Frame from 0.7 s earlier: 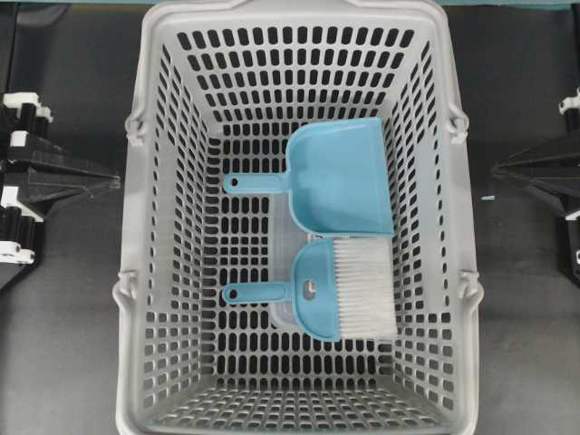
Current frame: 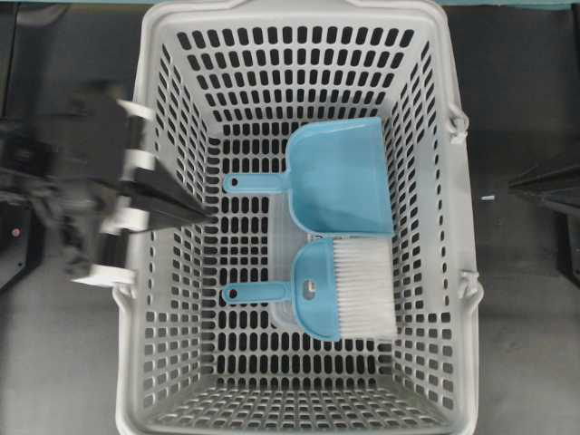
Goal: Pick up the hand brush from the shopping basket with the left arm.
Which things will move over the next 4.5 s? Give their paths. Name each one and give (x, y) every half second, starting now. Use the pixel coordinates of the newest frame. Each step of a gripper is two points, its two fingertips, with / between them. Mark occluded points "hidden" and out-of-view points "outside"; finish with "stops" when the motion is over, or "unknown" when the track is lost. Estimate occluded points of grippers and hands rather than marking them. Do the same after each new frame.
blue hand brush with white bristles: (323, 290) (323, 290) (323, 290) (323, 290) (321, 293) (319, 282) (317, 259) (318, 252) (333, 256) (335, 260)
robot's left gripper: (209, 215)/(208, 222) (262, 238)/(261, 247) (268, 239)/(266, 308) (262, 262)/(258, 326) (259, 273)/(257, 319) (259, 280)/(257, 303) (252, 233)/(251, 264) (262, 228)/(260, 259) (286, 237)/(285, 267) (291, 240)/(289, 270)
robot's right gripper: (529, 204)/(528, 191) (545, 225)/(536, 164) (556, 232)/(543, 152) stops

